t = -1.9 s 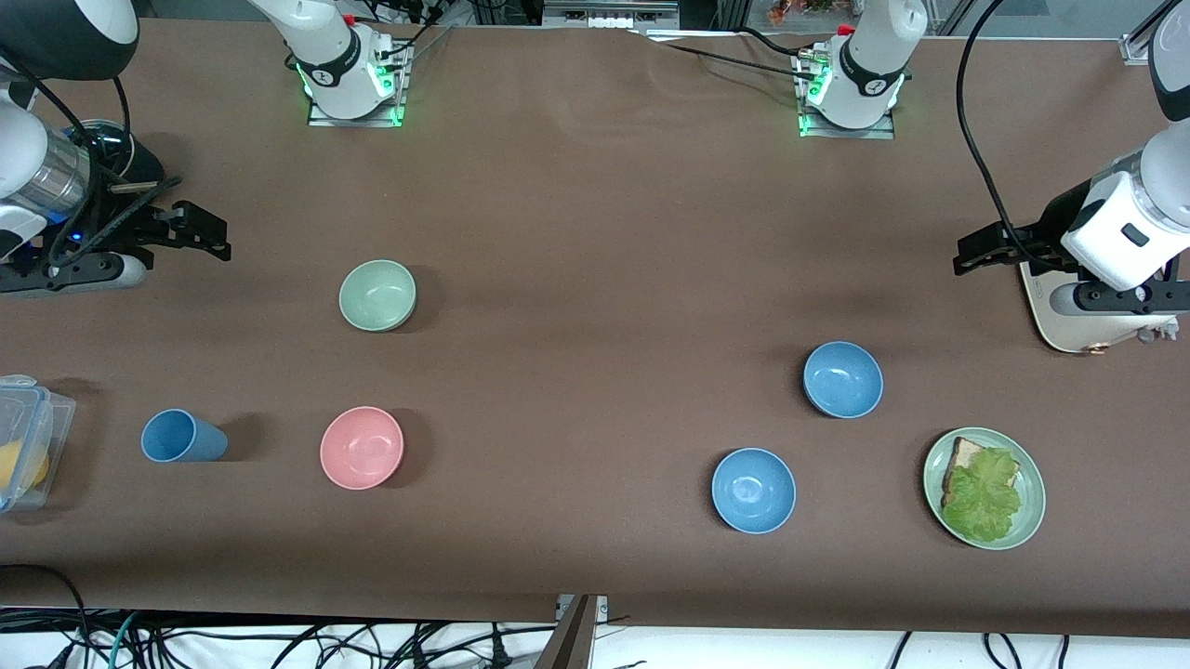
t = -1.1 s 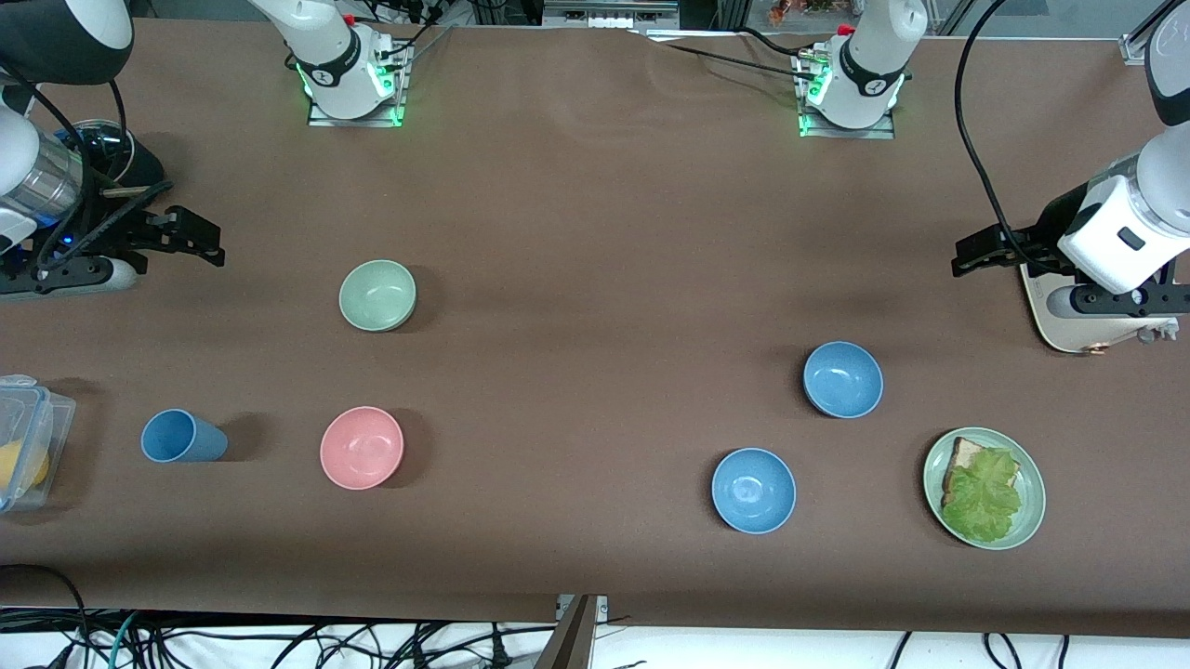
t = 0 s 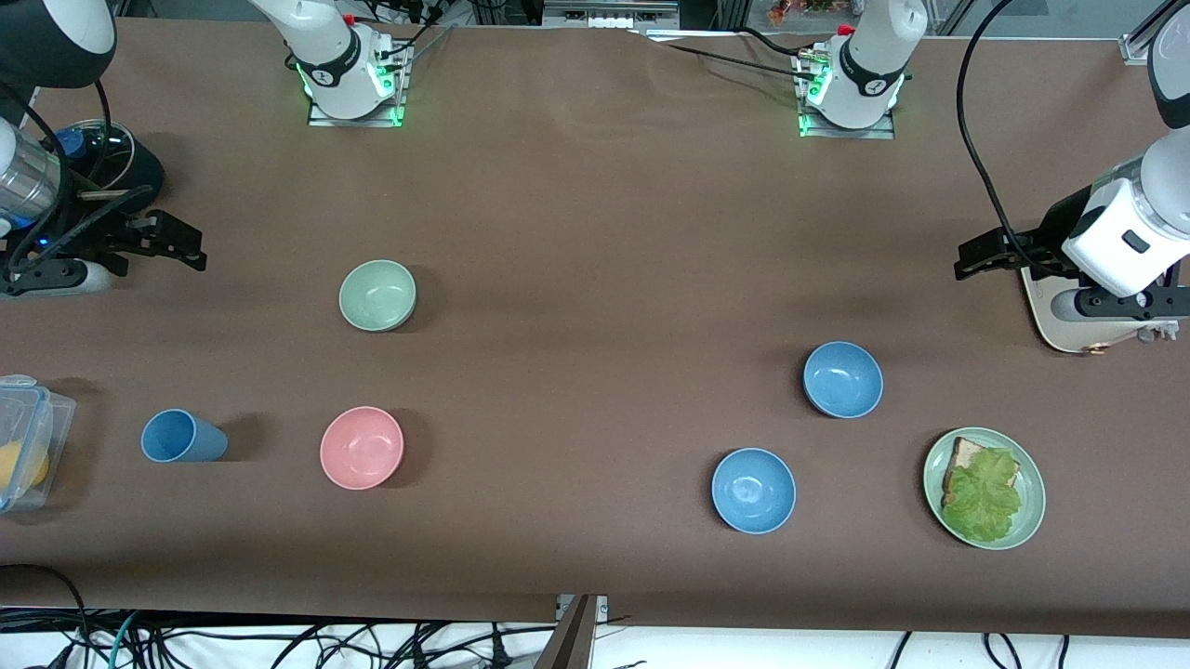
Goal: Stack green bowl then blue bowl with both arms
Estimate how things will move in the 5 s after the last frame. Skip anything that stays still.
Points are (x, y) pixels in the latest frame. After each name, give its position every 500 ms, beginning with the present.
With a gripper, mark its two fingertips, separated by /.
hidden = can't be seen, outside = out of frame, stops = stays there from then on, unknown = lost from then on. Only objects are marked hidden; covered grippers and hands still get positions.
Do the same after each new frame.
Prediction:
green bowl: (377, 295) (377, 295) (377, 295) (377, 295) (377, 295) (377, 295) (378, 295) (393, 296) (525, 308) (589, 321) (589, 326)
robot's left gripper: (958, 272)/(1028, 272) (959, 274)/(1028, 274) (962, 276)/(1031, 275) (963, 277)/(1032, 276) (960, 281)/(1029, 280) (962, 282)/(1030, 280) (961, 283)/(1029, 282) (961, 285)/(1029, 283) (962, 286)/(1030, 284) (962, 286)/(1030, 284) (943, 303)/(1009, 303)
robot's right gripper: (131, 269)/(202, 264) (132, 270)/(202, 265) (144, 267)/(212, 261) (171, 267)/(236, 262) (253, 293)/(307, 289) (302, 288)/(349, 285) (335, 296)/(363, 295) (349, 299)/(351, 299) (474, 304)/(477, 305) (564, 316)/(567, 317) (452, 339)/(492, 351)

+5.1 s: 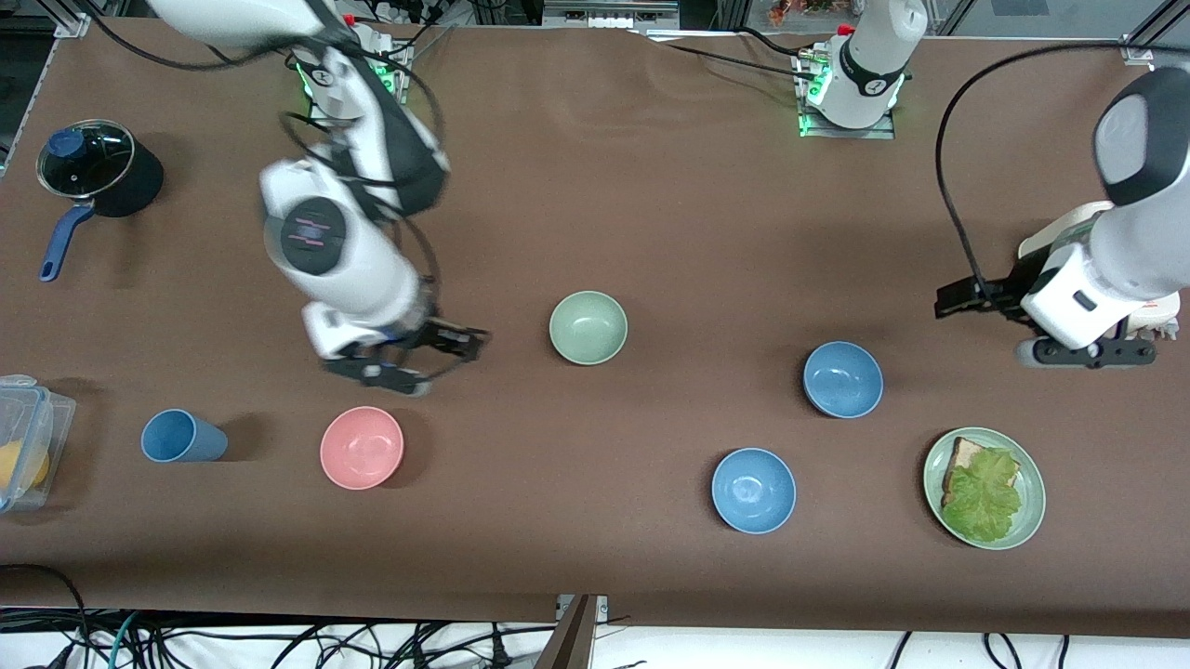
blue bowl: (842, 379) (842, 379) (842, 379) (842, 379) (835, 379) (798, 370) (686, 328) (605, 307) (588, 314) (586, 325) (588, 325)
robot's left gripper: (937, 312)/(1002, 313) (886, 379)/(942, 380) (855, 391)/(904, 394) (843, 383)/(884, 388) (857, 388)/(865, 389) (832, 388)/(835, 389) (696, 335)/(699, 336) (636, 320)/(639, 321) (620, 324)/(623, 324) (606, 326)/(620, 329) (598, 333)/(646, 340)
robot's right gripper: (419, 340)/(466, 353) (229, 318)/(289, 324) (149, 256)/(213, 263) stops

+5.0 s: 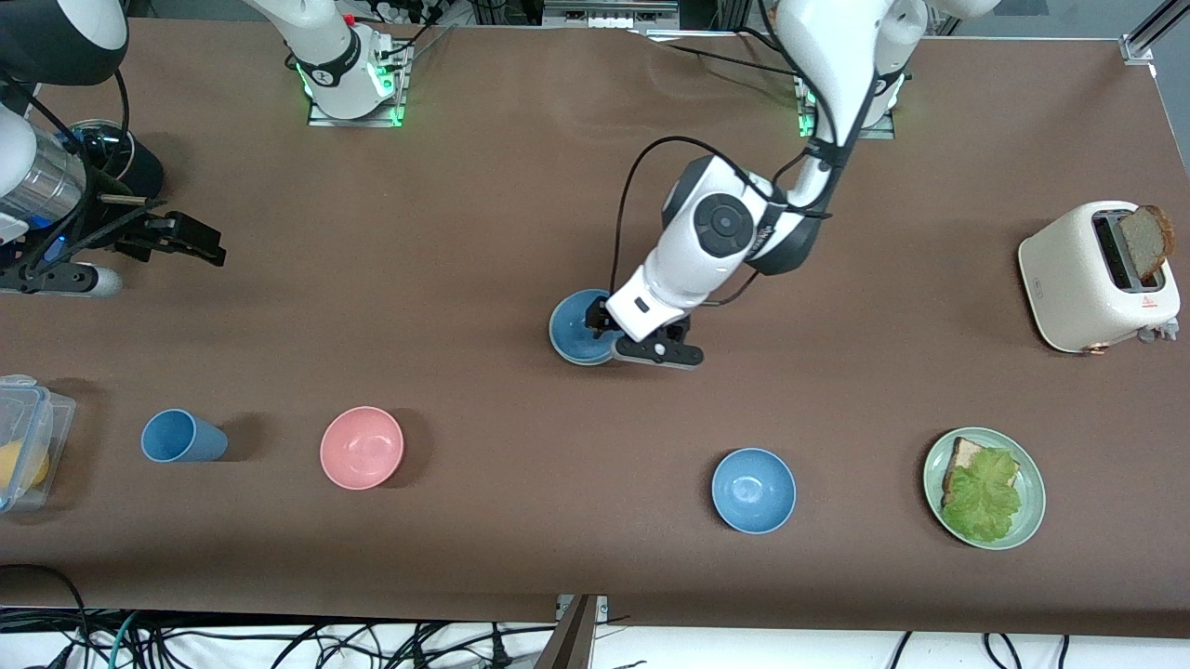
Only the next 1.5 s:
robot's left gripper: (597, 333)/(645, 340) (750, 336)/(809, 336) (913, 289)/(979, 288) (944, 271)/(1014, 272)

